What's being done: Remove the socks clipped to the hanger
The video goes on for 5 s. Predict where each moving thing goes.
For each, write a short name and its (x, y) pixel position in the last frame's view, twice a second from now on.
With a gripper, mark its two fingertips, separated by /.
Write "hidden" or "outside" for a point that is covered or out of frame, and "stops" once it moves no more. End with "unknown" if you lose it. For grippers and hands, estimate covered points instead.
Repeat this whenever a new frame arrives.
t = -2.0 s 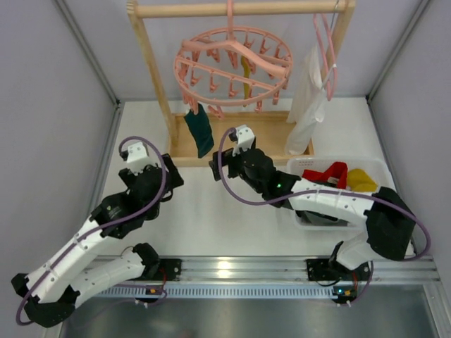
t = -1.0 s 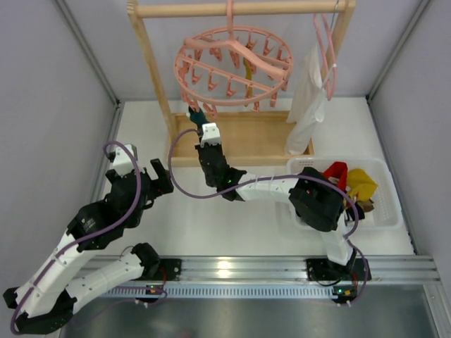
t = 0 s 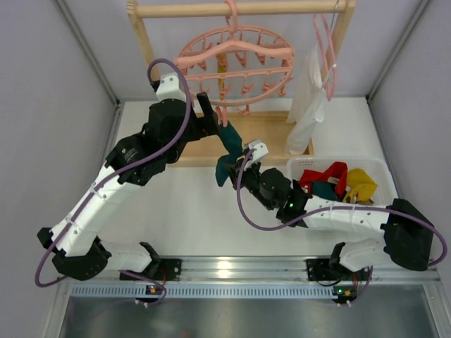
dark green sock: (228, 154) (227, 158) (225, 159) (224, 162) (232, 171) (267, 177) (313, 177) (349, 182) (362, 189) stops
yellow sock: (222, 76) (226, 78) (231, 78) (225, 77) (226, 77) (223, 79) (224, 80) (230, 79) (234, 79) (240, 80) (245, 81)
robot's left gripper: (186, 121)/(215, 115) (204, 118)/(230, 115) (211, 114)/(233, 113) (217, 114)/(230, 113) (220, 111)/(228, 111) (211, 126)/(238, 127) (194, 155)/(219, 157) (185, 170)/(210, 174) (175, 172)/(201, 176) (169, 158)/(197, 155) (168, 107)/(199, 107)
robot's right gripper: (224, 163)/(225, 163) (224, 167)/(224, 167) (221, 169)/(221, 169) (219, 169)/(220, 169) (223, 172)/(223, 172) (264, 168)/(265, 168) (339, 160)/(340, 160) (353, 167)/(371, 181) (323, 151)/(342, 157) (267, 176)/(282, 169) (269, 179)/(285, 172)

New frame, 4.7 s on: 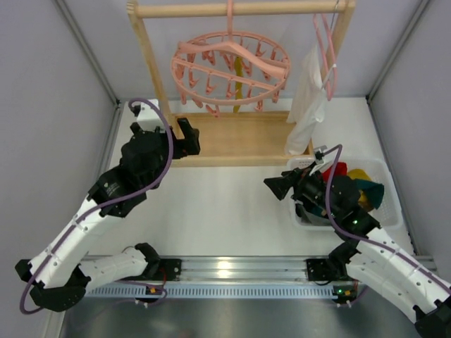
yellow sock: (238, 82) (251, 79) (245, 83) (252, 82) (250, 83) (253, 82) (251, 79) (261, 88) (285, 113) (273, 120) (280, 131)
robot's left gripper: (167, 132)/(197, 130) (173, 101)/(200, 103) (178, 103)/(200, 106) (163, 122)/(187, 119) (243, 157)/(271, 167) (245, 123)/(274, 125) (209, 106)/(234, 103) (167, 103)/(191, 96) (145, 118)/(172, 106) (165, 135)/(191, 129) (227, 154)/(259, 160)
robot's right gripper: (265, 179)/(282, 172) (271, 179)/(287, 172) (271, 183)/(287, 175) (272, 182)/(289, 175) (290, 173)/(313, 172) (311, 173)/(337, 176) (308, 174)/(333, 176) (306, 175)/(331, 176) (304, 176)/(329, 177) (299, 177)/(324, 176) (296, 175)/(320, 174)

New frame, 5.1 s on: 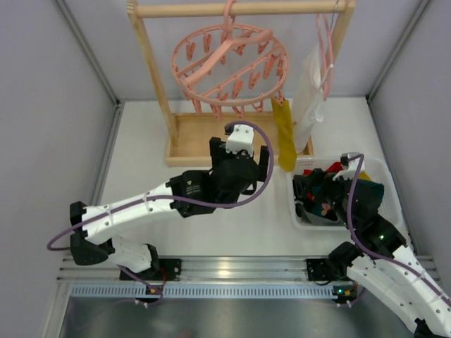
yellow sock: (284, 134) (265, 117) (257, 123) (257, 143) (246, 138) (258, 147) (250, 134) (252, 138) (246, 142) (247, 141) (246, 147)
robot's left gripper: (230, 150)/(261, 156) (193, 112)/(223, 107) (165, 108)/(195, 99) (164, 111)/(193, 102) (168, 111)/(197, 103) (172, 112)/(201, 105) (175, 129)/(202, 123) (163, 139)/(189, 133) (167, 142)/(193, 138) (194, 131)/(220, 131) (222, 116)/(255, 115)
robot's right gripper: (296, 175)/(320, 174) (292, 176)/(316, 175) (290, 177)/(314, 175) (270, 166)/(294, 160) (261, 162)/(282, 154) (246, 161)/(268, 152) (242, 154)/(266, 146) (247, 142)/(250, 141) (238, 142)/(241, 141) (240, 144)/(240, 143) (237, 151)/(238, 151)

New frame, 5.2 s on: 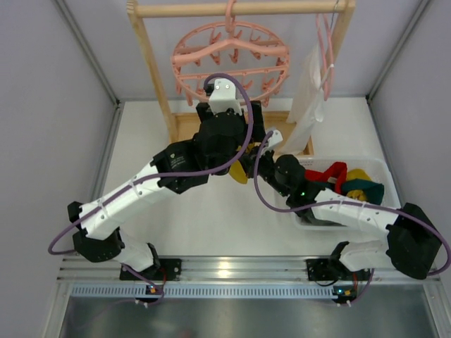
yellow sock: (245, 151) (243, 153) (241, 154) (239, 156) (237, 158) (256, 173) (296, 180) (329, 175) (332, 177) stops
robot's left gripper: (227, 117)/(260, 116) (224, 117)/(257, 115) (228, 114)/(258, 113) (223, 112)/(247, 111) (232, 111)/(237, 110) (231, 111)/(242, 110) (226, 124)/(257, 126) (190, 153)/(219, 155) (148, 168)/(178, 166) (121, 178)/(150, 169) (130, 183)/(158, 179)
robot's right gripper: (236, 154)/(237, 154) (234, 155)/(234, 154) (231, 158)/(232, 158) (230, 158)/(231, 158) (229, 160)/(229, 160) (251, 170)/(252, 169) (293, 177)/(293, 177) (328, 165)/(332, 166) (329, 163)/(353, 174) (336, 160)/(367, 163) (353, 182)/(387, 183)

